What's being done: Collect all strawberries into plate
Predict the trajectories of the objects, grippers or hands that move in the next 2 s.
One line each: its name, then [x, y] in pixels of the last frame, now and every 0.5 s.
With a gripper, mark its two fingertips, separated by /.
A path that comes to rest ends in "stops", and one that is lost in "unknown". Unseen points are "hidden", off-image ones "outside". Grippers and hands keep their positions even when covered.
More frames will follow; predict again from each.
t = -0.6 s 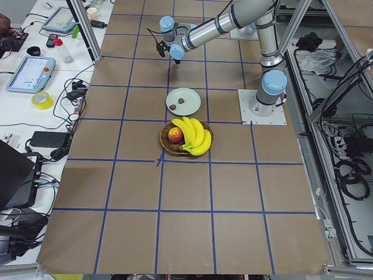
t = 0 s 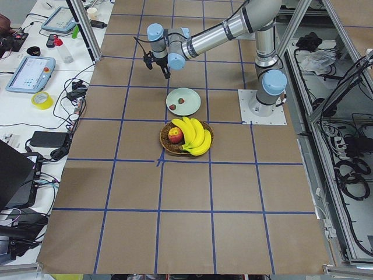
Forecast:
robot's left gripper: [167, 76]/[165, 73] [173, 92]/[173, 88] [179, 96]/[178, 91] [172, 86]/[169, 75] [167, 63]/[164, 52]

